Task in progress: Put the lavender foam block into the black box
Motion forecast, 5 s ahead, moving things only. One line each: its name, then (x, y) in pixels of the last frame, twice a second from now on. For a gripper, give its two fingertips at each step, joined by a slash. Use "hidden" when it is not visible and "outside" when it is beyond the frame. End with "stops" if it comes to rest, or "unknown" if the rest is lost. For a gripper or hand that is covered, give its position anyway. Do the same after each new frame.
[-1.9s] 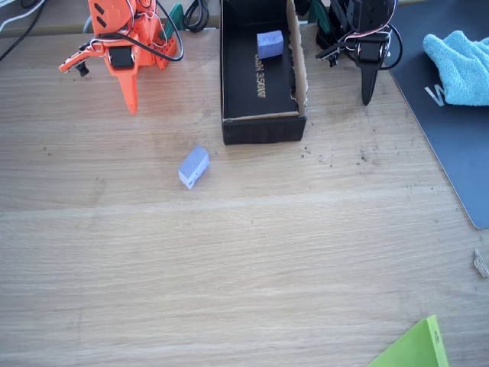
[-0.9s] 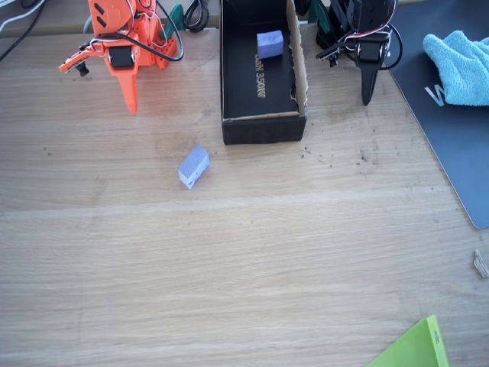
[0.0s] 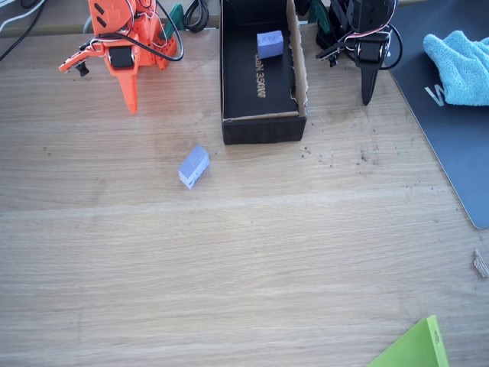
left gripper: (133, 112)/(134, 114) (133, 112)/(134, 114) (133, 112)/(134, 114) (133, 112)/(134, 114) (133, 112)/(135, 113) (130, 108)/(133, 108) (129, 105)/(132, 104) (142, 102)/(144, 101) (176, 96)/(179, 95) (171, 104)/(175, 103) (164, 120)/(167, 120)

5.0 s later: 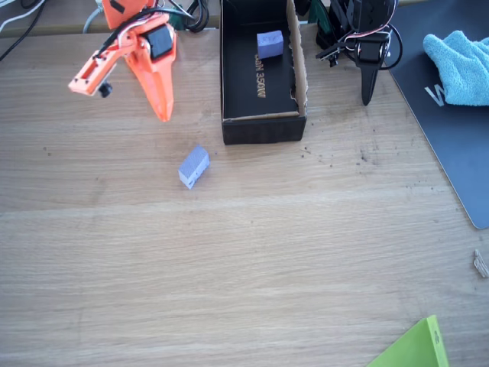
left gripper: (164, 120)/(167, 120) (164, 126)/(168, 126) (162, 130)/(166, 131) (178, 124)/(182, 124) (184, 119)/(188, 118) (186, 116)/(190, 116) (181, 121)/(185, 121) (179, 126)/(183, 126) (183, 130)/(196, 135) (177, 136)/(195, 147) (161, 106)/(181, 122)

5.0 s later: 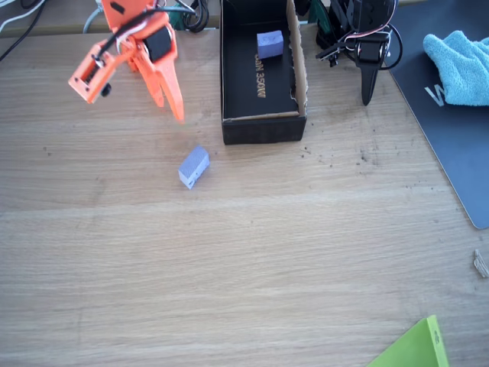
left gripper: (161, 106)/(181, 122) (176, 109)/(199, 115) (194, 106)/(215, 110) (186, 120)/(206, 127) (185, 131)/(204, 140) (183, 144)/(202, 157) (182, 155)/(202, 169) (176, 154)/(195, 170) (176, 154)/(195, 172) (180, 163)/(199, 180) (180, 159)/(198, 176)

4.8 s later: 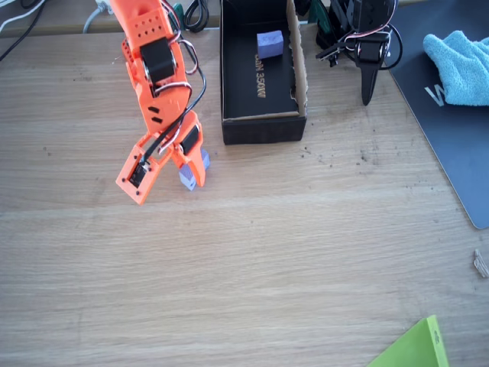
lavender foam block: (194, 168) (189, 145) (185, 122) (186, 98) (213, 69) (247, 48) (267, 60) (270, 85) (269, 100) stops
left gripper: (182, 168)/(201, 186) (177, 146)/(194, 162) (171, 124)/(187, 138) (173, 101)/(188, 112) (203, 76)/(220, 78) (242, 58)/(257, 48) (262, 69)/(277, 57) (267, 69)/(287, 55) (245, 69)/(265, 55) (189, 75)/(200, 68) (132, 81)/(135, 80)

